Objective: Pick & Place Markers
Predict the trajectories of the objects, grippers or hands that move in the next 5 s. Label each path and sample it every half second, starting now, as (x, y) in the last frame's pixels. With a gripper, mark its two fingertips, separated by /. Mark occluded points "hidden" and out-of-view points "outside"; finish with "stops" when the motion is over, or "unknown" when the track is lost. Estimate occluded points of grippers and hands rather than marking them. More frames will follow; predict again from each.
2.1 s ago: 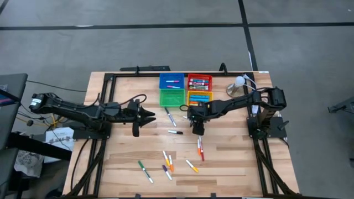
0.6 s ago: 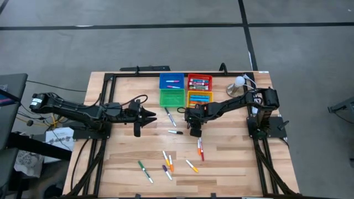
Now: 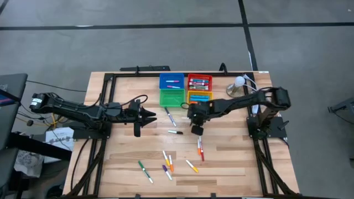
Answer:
white marker with light blue cap: hidden (174, 113) (170, 112) (167, 111) (165, 110) (165, 110) (165, 110) (165, 111) (166, 111) (166, 111) (168, 106)
robot's left gripper: (157, 115)/(157, 118) (157, 113)/(157, 117) (157, 110)/(157, 113) (163, 111)/(163, 115) (163, 107)/(162, 114) (162, 107)/(162, 113) (169, 109)/(168, 116) (169, 110)/(169, 112) (169, 110)/(169, 112) (169, 110)/(169, 111) (169, 107)/(169, 109)
robot's right gripper: (193, 122)/(193, 120) (179, 117)/(179, 116) (172, 112)/(172, 111) (168, 115)/(168, 114) (168, 113)/(168, 113) (168, 113)/(168, 113) (168, 114)/(168, 114) (168, 115)/(168, 114) (168, 116)/(168, 115) (175, 124)/(173, 119) (189, 116)/(188, 110)

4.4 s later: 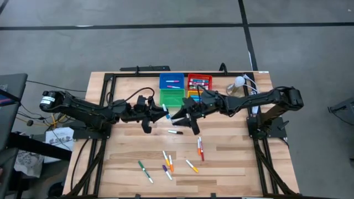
white marker with light blue cap: (166, 112) (168, 107) (170, 102) (172, 95) (176, 85) (178, 78) (175, 76) (174, 79) (174, 82) stops
robot's left gripper: (169, 110)/(169, 112) (169, 109)/(169, 110) (170, 103)/(170, 104) (177, 96)/(177, 97) (182, 82)/(183, 83) (180, 78)/(180, 79) (176, 75)/(176, 76) (176, 79)/(176, 80) (175, 78)/(176, 80) (179, 79)/(179, 81) (173, 119)/(173, 122)
robot's right gripper: (172, 124)/(171, 119) (186, 117)/(186, 111) (197, 110)/(197, 104) (202, 105)/(203, 100) (203, 103)/(204, 99) stops

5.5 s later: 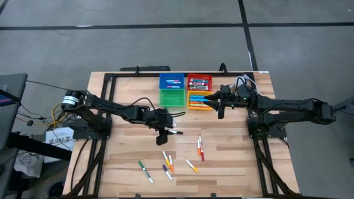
white marker with black cap: (175, 132) (175, 132) (175, 132) (175, 132) (175, 132) (175, 133) (175, 135) (176, 134) (175, 129) (174, 112) (174, 98)
robot's left gripper: (173, 128)/(173, 134) (179, 127)/(178, 133) (178, 128)/(178, 134) (177, 129)/(177, 135) (176, 130)/(176, 135) (176, 132)/(176, 136) (176, 137)/(176, 139) (177, 136)/(177, 137) (177, 132)/(177, 134) (176, 110)/(176, 112) (174, 90)/(174, 92)

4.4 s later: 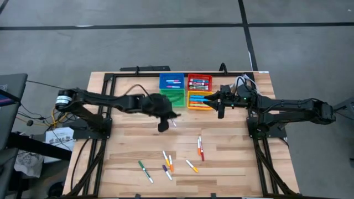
white marker with black cap: (174, 115) (174, 101) (174, 87) (173, 77) (172, 80) hidden hidden (174, 85) stops
robot's left gripper: (176, 116)/(177, 118) (174, 94)/(174, 95) (174, 81)/(175, 83) (179, 75)/(179, 77) (177, 80)/(177, 81) (174, 81)/(174, 82) (174, 81)/(174, 82) (174, 75)/(175, 78) (173, 80)/(174, 85) (167, 113)/(166, 117) (165, 124)/(165, 127)

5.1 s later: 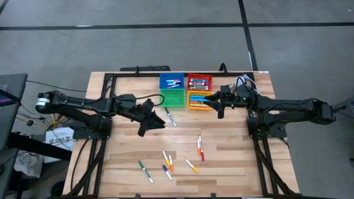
robot's left gripper: (165, 124)/(165, 127) (162, 137)/(162, 139) (161, 148)/(162, 150) (164, 160)/(166, 160) (173, 164)/(175, 164) (169, 161)/(172, 161) (172, 154)/(175, 153) (167, 151)/(170, 150) (168, 154)/(172, 154) (164, 157)/(168, 157) (164, 157)/(168, 157)

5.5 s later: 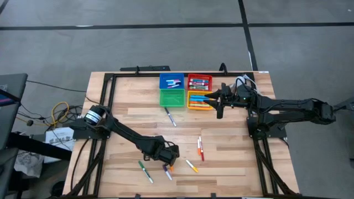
robot's left gripper: (163, 156)/(167, 155) (162, 158)/(166, 157) (157, 155)/(161, 155) (157, 155)/(161, 155) (158, 157)/(162, 157) (159, 158)/(163, 158) (160, 158)/(164, 157) (160, 157)/(162, 157) (161, 152)/(163, 152) (165, 144)/(166, 144) (169, 131)/(170, 131)

